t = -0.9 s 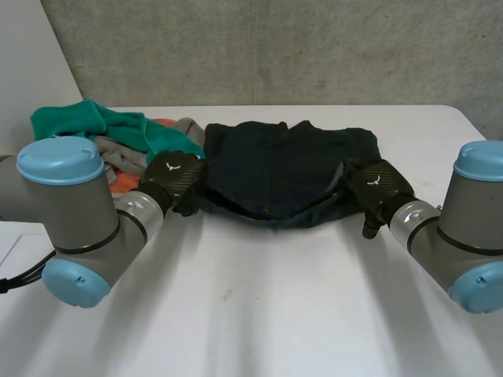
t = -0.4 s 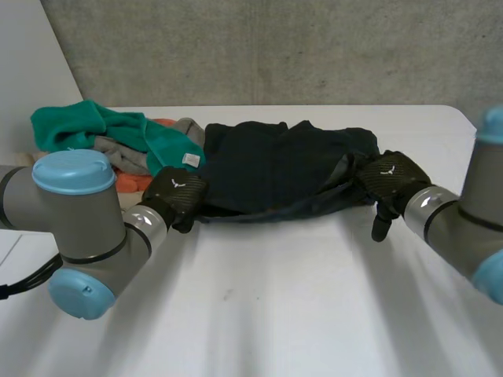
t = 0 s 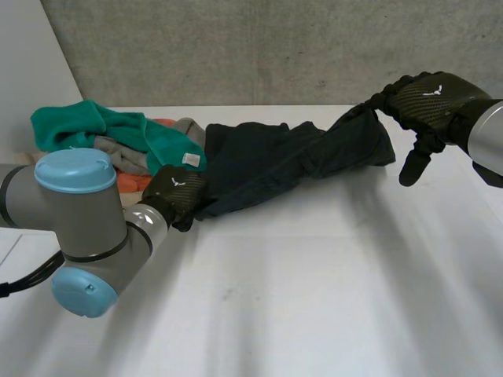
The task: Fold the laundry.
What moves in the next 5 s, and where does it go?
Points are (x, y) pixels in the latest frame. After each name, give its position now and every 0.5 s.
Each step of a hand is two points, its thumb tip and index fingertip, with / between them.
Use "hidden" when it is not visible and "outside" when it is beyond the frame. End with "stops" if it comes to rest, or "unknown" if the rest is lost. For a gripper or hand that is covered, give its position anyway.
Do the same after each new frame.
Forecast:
dark navy shorts: (283, 162) (294, 190) (292, 192) (294, 186) (320, 172) (336, 191) (338, 196) (334, 187) (325, 174) (299, 154) (279, 163)
left gloved robot hand: (195, 215)/(207, 192) (192, 228)/(214, 177) (180, 218)/(199, 169) (200, 216)/(215, 192) (296, 222)/(312, 204) (287, 214)/(318, 151) (217, 199)/(243, 134) (207, 214)/(230, 155) (203, 214)/(225, 161) (155, 123)/(171, 85) (148, 80)/(160, 57)
right gloved robot hand: (406, 182)/(368, 104) (398, 222)/(367, 150) (365, 266)/(335, 210) (369, 247)/(351, 217) (412, 162)/(396, 140) (469, 161)/(461, 100) (389, 256)/(381, 186) (364, 229)/(353, 182) (371, 169)/(358, 144) (418, 118)/(404, 91) (410, 104)/(395, 79)

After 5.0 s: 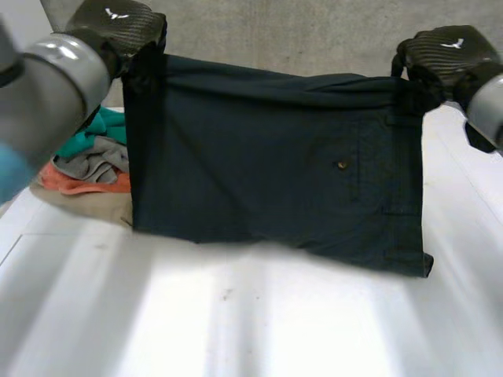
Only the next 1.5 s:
dark navy shorts: (279, 163) (267, 20) (283, 169) (292, 247)
left gloved robot hand: (148, 80)/(160, 57) outside (206, 217)/(217, 193) (208, 271)/(232, 247)
right gloved robot hand: (410, 104)/(395, 79) outside (385, 195)/(375, 174) (424, 271)/(402, 251)

